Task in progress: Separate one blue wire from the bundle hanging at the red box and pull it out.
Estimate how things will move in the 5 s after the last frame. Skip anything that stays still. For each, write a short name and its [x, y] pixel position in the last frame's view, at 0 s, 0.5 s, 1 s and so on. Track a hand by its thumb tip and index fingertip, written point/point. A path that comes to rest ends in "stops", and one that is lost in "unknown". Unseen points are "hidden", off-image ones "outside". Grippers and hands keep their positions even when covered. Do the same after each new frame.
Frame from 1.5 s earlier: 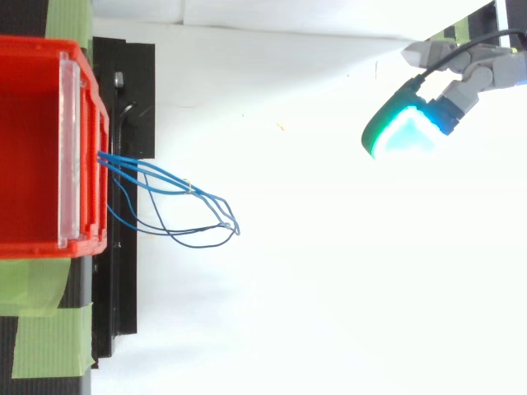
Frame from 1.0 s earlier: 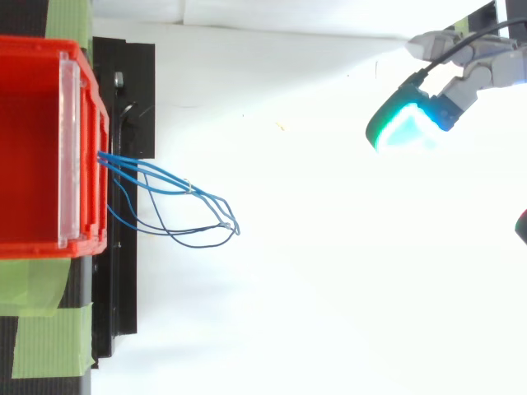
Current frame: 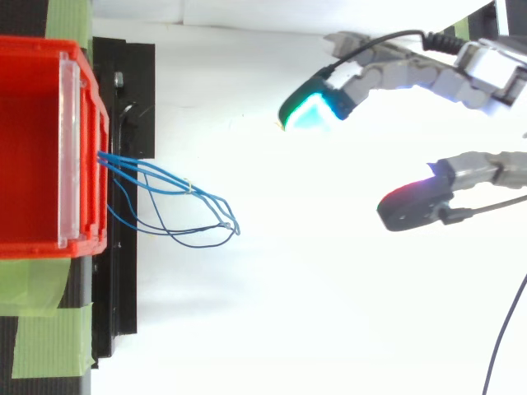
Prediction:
blue wire: [170, 203] [170, 203] [170, 203] [170, 203] [170, 202] [172, 206] [172, 207] [172, 208] [171, 209] [170, 210] [168, 214]
blue wire: [169, 206] [169, 206] [169, 206] [169, 206] [169, 204] [170, 209] [170, 210] [170, 212] [170, 214] [169, 214] [167, 218]
five-fingered robot hand: [378, 203]/[286, 131] [311, 215]/[233, 140] [243, 227]/[179, 149] [221, 236]/[167, 160] [208, 249]/[152, 172] [203, 256]/[156, 190] [199, 258]/[155, 194] [192, 253]/[153, 196] [186, 247]/[150, 198] [181, 234]/[148, 199] [177, 225]/[148, 203]

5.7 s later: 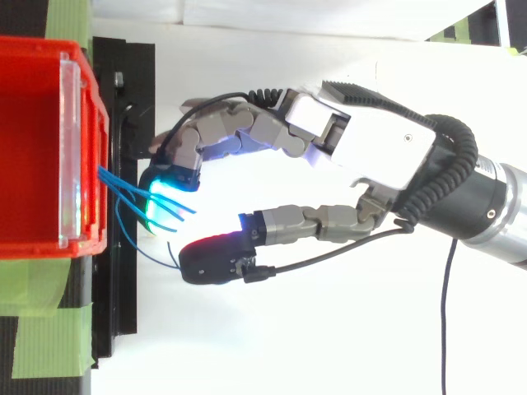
blue wire: [176, 222] [181, 221] [190, 242] [198, 245] [206, 241] [214, 237] [222, 234] [236, 222] [250, 187] [255, 168] [254, 165]
blue wire: [170, 229] [176, 227] [183, 251] [193, 253] [201, 248] [209, 243] [217, 240] [231, 231] [245, 198] [249, 181] [249, 181]
blue wire: [168, 233] [174, 233] [182, 255] [190, 260] [198, 256] [207, 251] [215, 248] [228, 239] [243, 207] [247, 189] [247, 188]
five-fingered robot hand: [179, 245]/[152, 234] [187, 246]/[162, 233] [198, 263]/[170, 266] [211, 265]/[184, 288] [210, 263]/[189, 286] [210, 260]/[194, 283] [210, 259]/[198, 282] [230, 249]/[211, 266] [249, 216]/[229, 222] [256, 205]/[235, 198] [260, 214]/[235, 195]

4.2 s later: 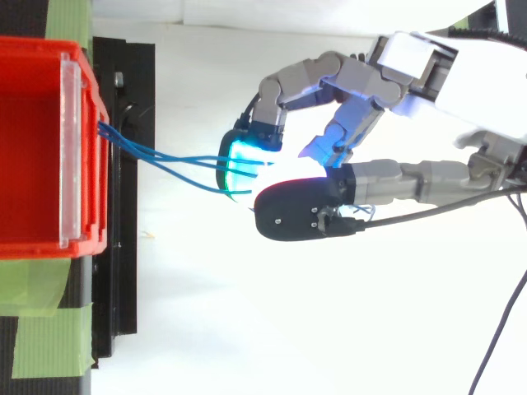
blue wire: [255, 170] [254, 167] [253, 163] [252, 161] [249, 160] [248, 160] [255, 161] [259, 160] [257, 156] [257, 147] [257, 140]
blue wire: [249, 181] [249, 181] [249, 181] [248, 181] [245, 180] [245, 180] [250, 187] [253, 189] [252, 182] [251, 173] [251, 164]
blue wire: [248, 190] [247, 189] [247, 188] [246, 187] [243, 186] [243, 186] [248, 193] [251, 195] [249, 190] [249, 182] [249, 174]
five-fingered robot hand: [254, 199]/[235, 200] [257, 209]/[235, 197] [261, 218]/[235, 194] [265, 226]/[235, 193] [265, 228]/[233, 193] [260, 218]/[230, 192] [258, 202]/[234, 190] [256, 189]/[236, 186] [254, 183]/[236, 178] [253, 168]/[237, 163] [254, 153]/[238, 148]

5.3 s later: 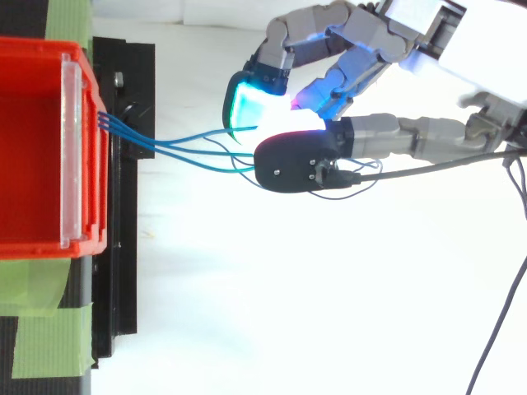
blue wire: [258, 138] [261, 138] [263, 138] [266, 136] [259, 143] [227, 178] [228, 198] stops
blue wire: [251, 160] [254, 160] [257, 160] [256, 162] [238, 172] [169, 204] [171, 197] [171, 203] [166, 202] stops
blue wire: [249, 170] [252, 170] [254, 170] [206, 182] [165, 195] [156, 210] stops
five-fingered robot hand: [255, 148]/[239, 143] [259, 149]/[240, 144] [263, 150]/[242, 144] [276, 149]/[254, 143] [288, 160]/[263, 151] [293, 214]/[266, 197] [299, 249]/[273, 229] stops

